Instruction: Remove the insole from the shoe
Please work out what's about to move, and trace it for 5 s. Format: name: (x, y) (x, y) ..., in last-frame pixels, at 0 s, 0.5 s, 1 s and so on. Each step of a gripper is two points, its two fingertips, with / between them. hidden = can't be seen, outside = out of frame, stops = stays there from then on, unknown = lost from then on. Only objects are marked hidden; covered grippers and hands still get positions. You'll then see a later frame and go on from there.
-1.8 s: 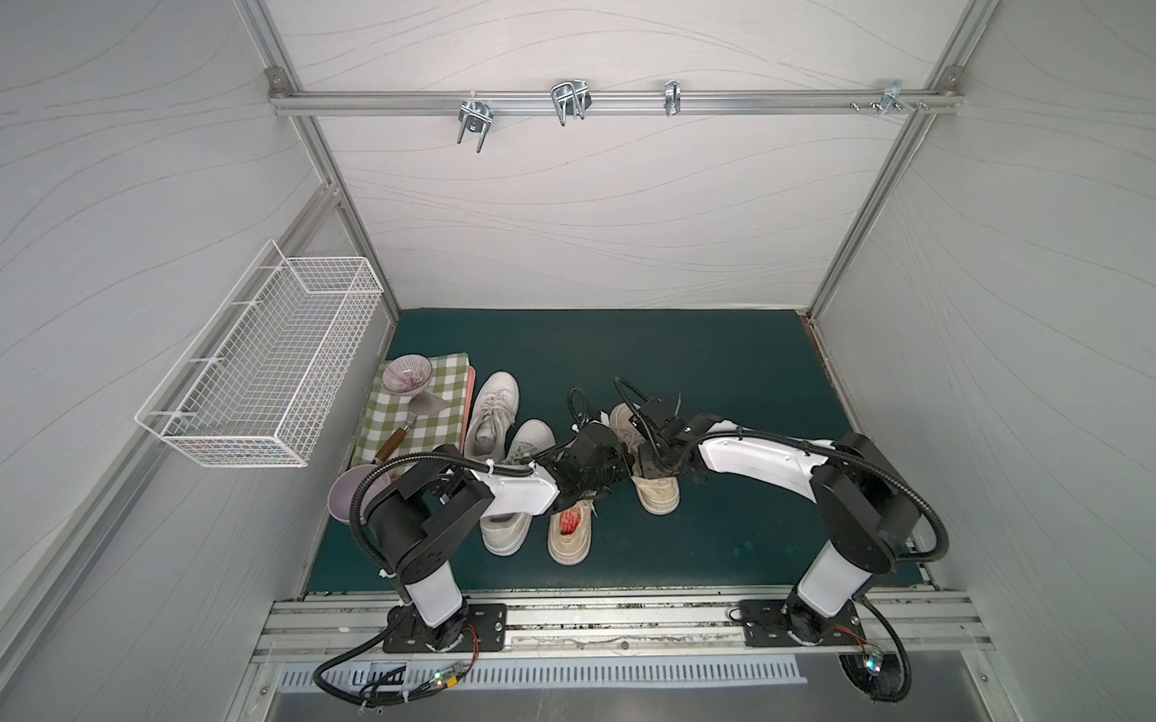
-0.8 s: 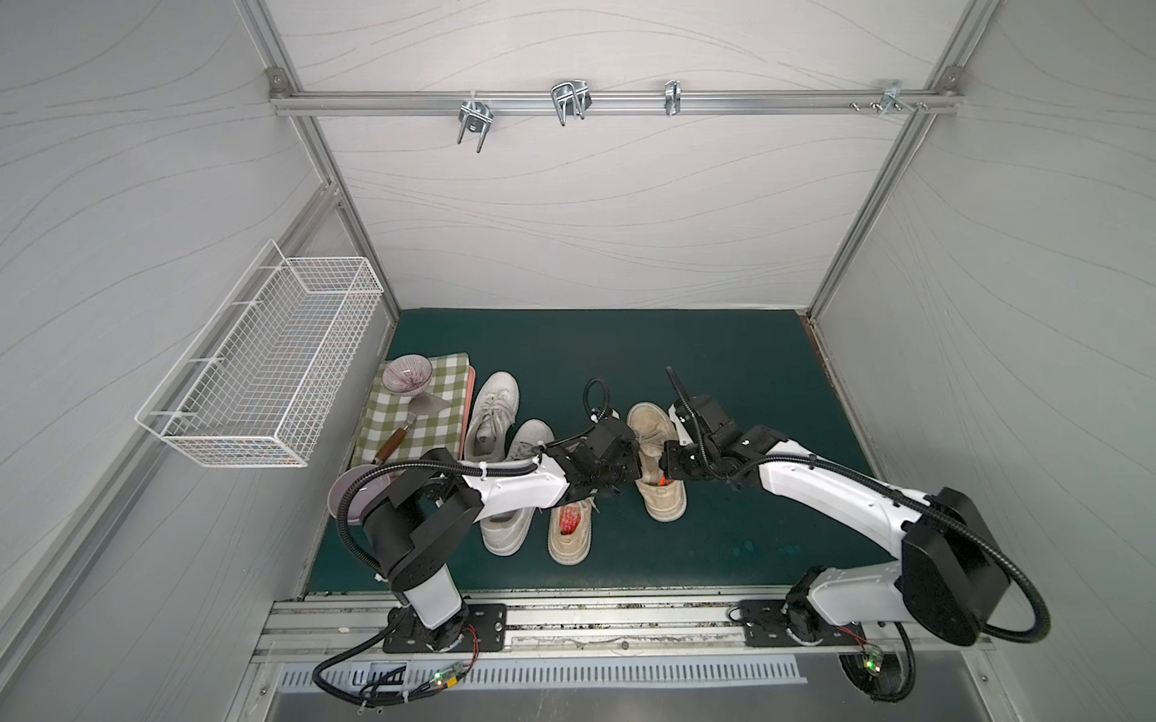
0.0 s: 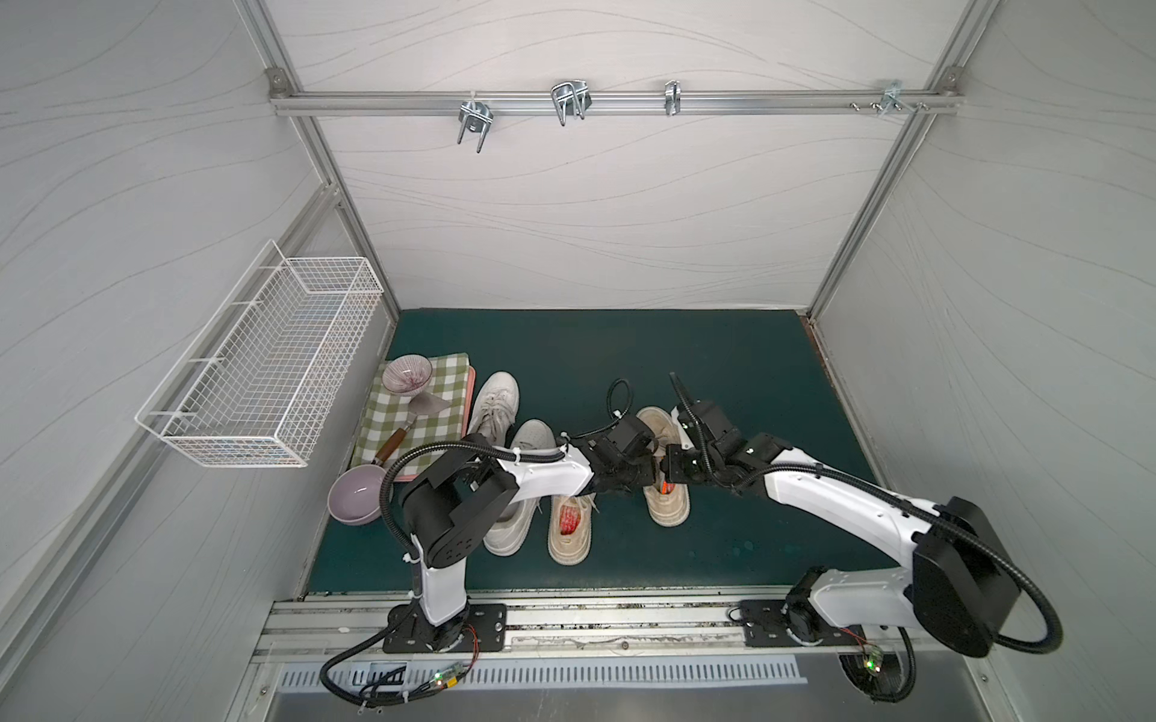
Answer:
beige lace-up shoe: (663, 466) (665, 460) (661, 458) (663, 455) (665, 452) (668, 451) (667, 453) (648, 445) (646, 416) (652, 379) (656, 377)
orange-red insole: (665, 473) (667, 469) (667, 467) (671, 464) (674, 461) (679, 458) (685, 461) (687, 462) (709, 454) (735, 455) (739, 469)
left gripper: (656, 475)/(647, 478) (657, 469)/(648, 473) (656, 467)/(647, 471) (661, 467)/(652, 471) (665, 467)/(656, 470) (668, 464)/(658, 467) (666, 463)/(655, 467) (648, 450)/(637, 454) (645, 417)/(634, 421) (650, 381)/(639, 384) (656, 377)/(645, 381)
right gripper: (663, 469)/(668, 480) (670, 466)/(674, 477) (668, 464)/(672, 475) (671, 456)/(675, 465) (674, 449)/(678, 456) (678, 445)/(682, 453) (684, 447)/(687, 455) (689, 460)/(693, 468) (713, 463)/(717, 472) (735, 466)/(739, 475) (733, 471)/(737, 480)

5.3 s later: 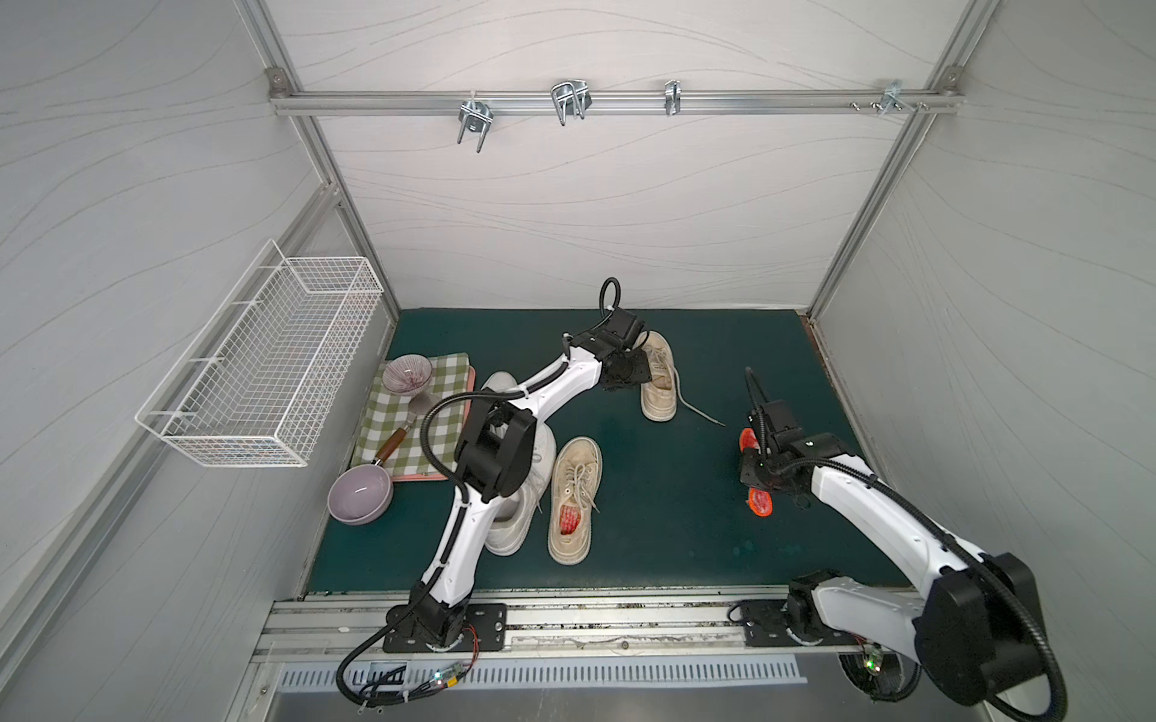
beige lace-up shoe: (574, 500) (574, 500) (574, 500) (574, 500) (574, 500) (596, 486) (618, 473) stops
orange-red insole: (571, 511) (571, 511) (571, 511) (571, 511) (571, 511) (593, 496) (616, 482) (618, 491) stops
left gripper: (650, 375)/(636, 381) (612, 421)/(592, 428) (589, 431)/(564, 437) (567, 486)/(544, 491) (567, 518)/(546, 520) (591, 504)/(574, 504) (614, 489)/(603, 489) (616, 498)/(605, 498) (616, 495)/(605, 495) stops
right gripper: (744, 469)/(748, 478) (741, 462)/(746, 473) (735, 455)/(739, 471) (677, 469)/(681, 493) (677, 482)/(683, 504) (678, 485)/(684, 507) (679, 487)/(685, 511) (667, 487)/(672, 511) (645, 478)/(652, 500) (638, 473)/(647, 493) (632, 469)/(640, 486)

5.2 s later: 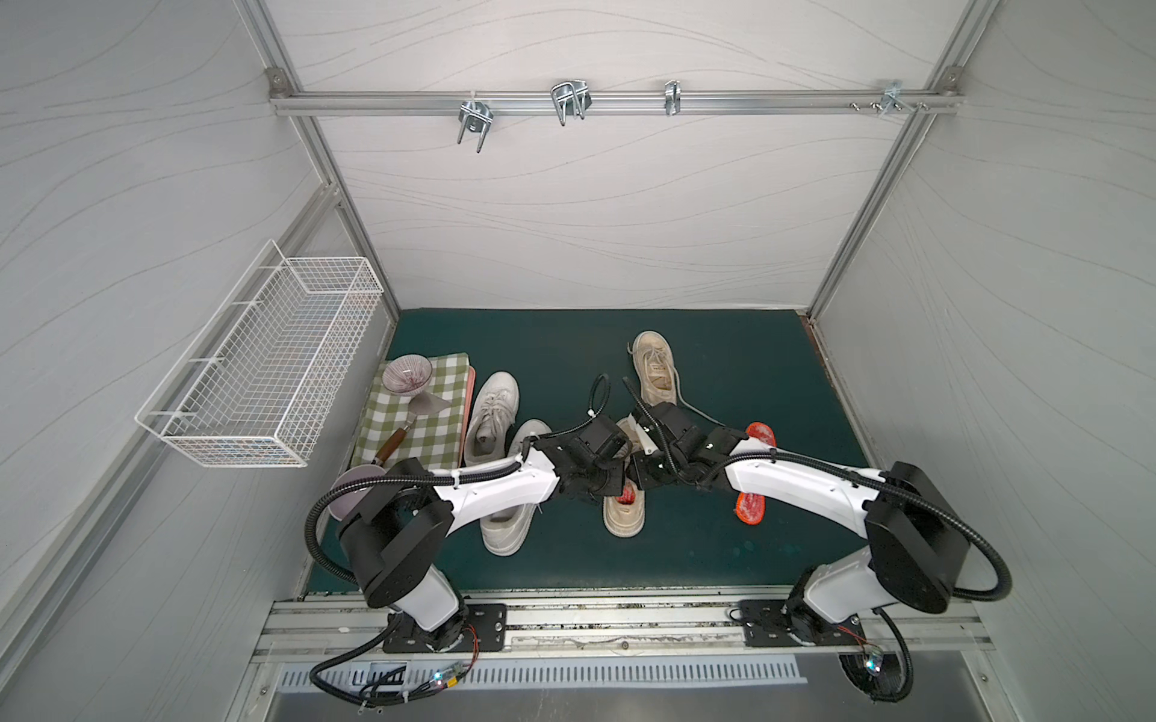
left gripper: (621, 489)/(610, 489) (617, 488)/(606, 488) (612, 488)/(602, 488) (608, 486)/(597, 486) (604, 485)/(594, 485) (602, 484)/(591, 484) (604, 491)/(593, 491) (605, 504)/(594, 504) stops
right gripper: (630, 467)/(638, 484) (637, 471)/(643, 484) (644, 474)/(648, 484) (659, 471)/(662, 480) (680, 464)/(683, 473) (695, 456)/(697, 467) (678, 441)/(682, 458) (661, 433)/(665, 449) (655, 461)/(663, 483) (635, 485)/(646, 507) (626, 477)/(634, 495)

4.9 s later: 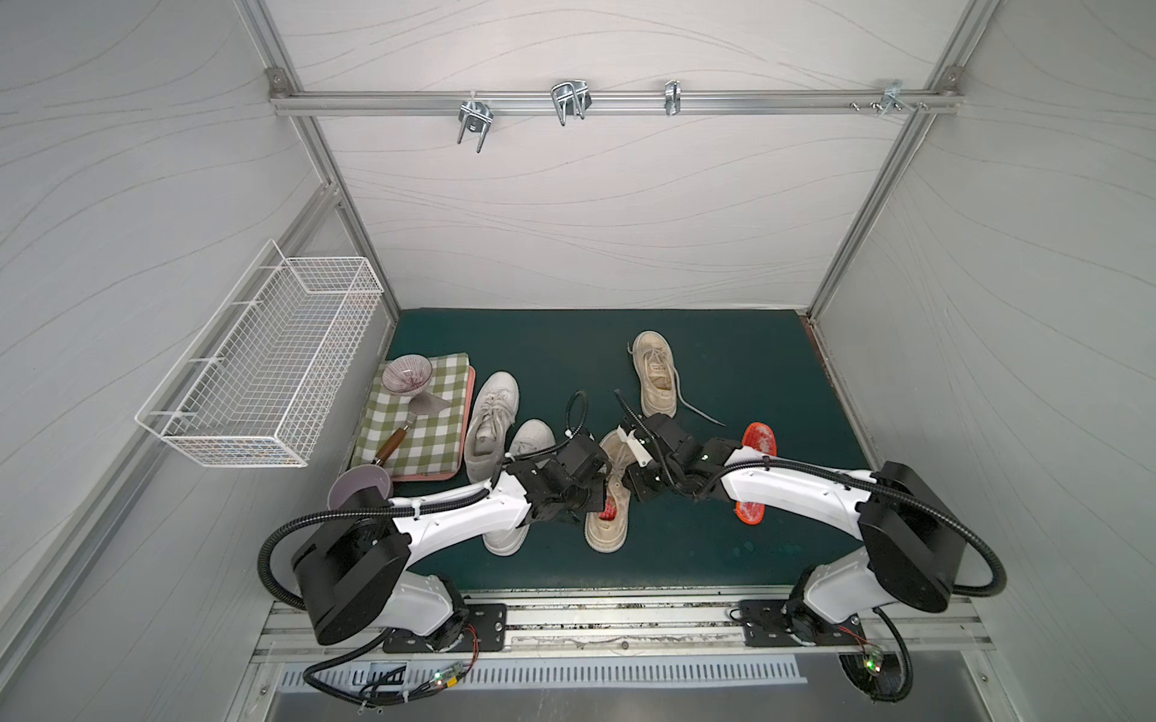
right gripper: (625, 477)/(634, 496) (628, 477)/(634, 492) (649, 473)/(652, 486) (672, 469)/(673, 480) (690, 460)/(692, 472) (661, 463)/(668, 481) (630, 471)/(643, 491) (625, 471)/(635, 490) (626, 466)/(635, 485) stops

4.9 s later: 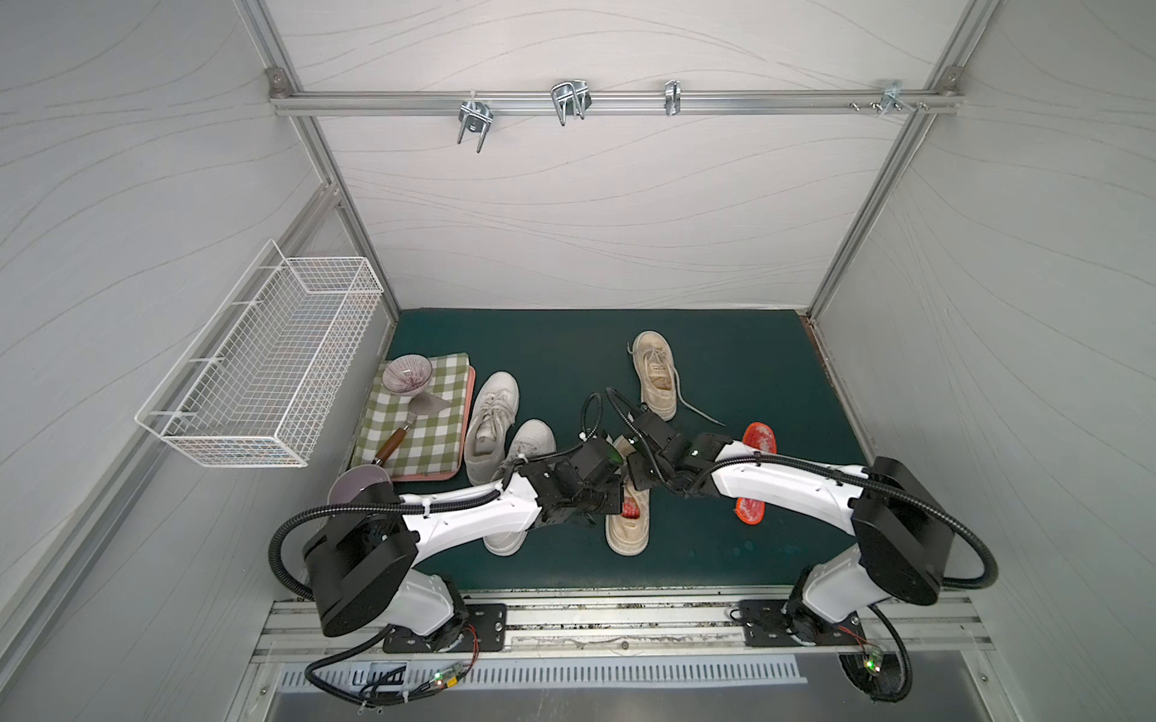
right gripper: (630, 467)/(639, 486) (632, 460)/(638, 471) (652, 429)/(656, 440) (654, 427)/(660, 441) (664, 453)/(670, 473) (655, 469)/(664, 490) (644, 480)/(654, 500) (635, 481)/(643, 499) (633, 481)/(639, 496) (640, 477)/(645, 491) (656, 471)/(662, 486)

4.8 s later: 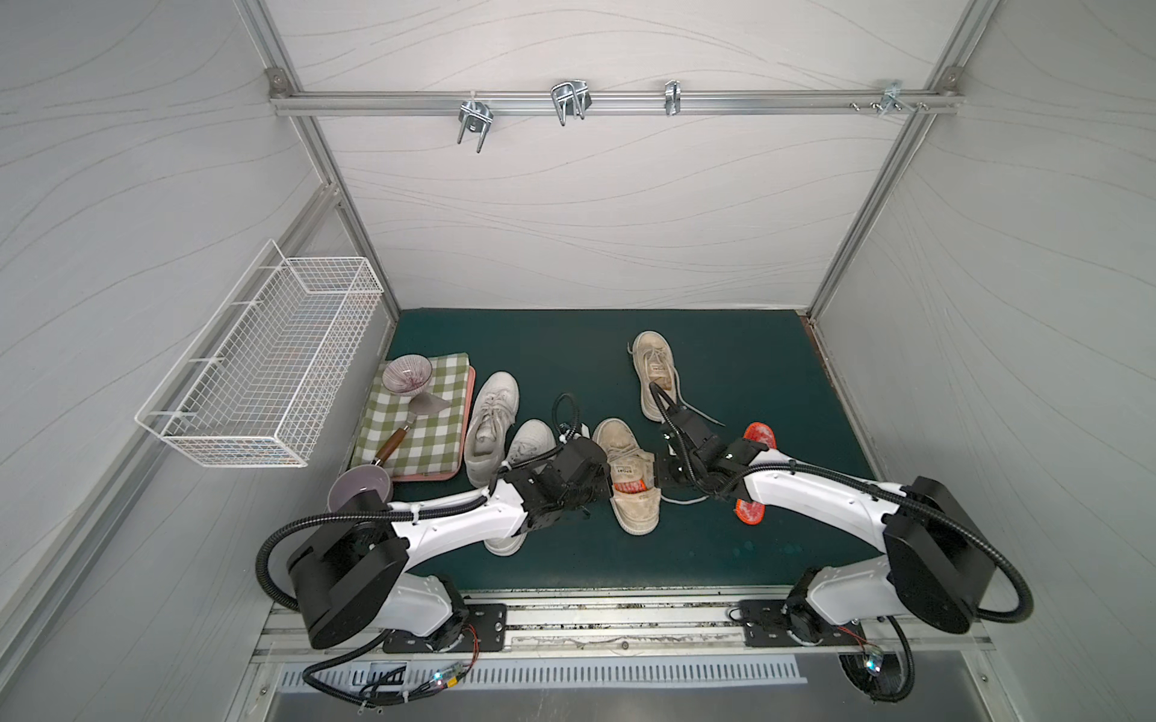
right gripper: (656, 469)/(661, 484) (656, 473)/(662, 491) (639, 486)/(649, 504) (630, 484)/(640, 501) (629, 475)/(638, 491) (636, 469)/(643, 484) (637, 477)/(645, 494) (634, 483)/(644, 501) (633, 480)/(642, 497) stops

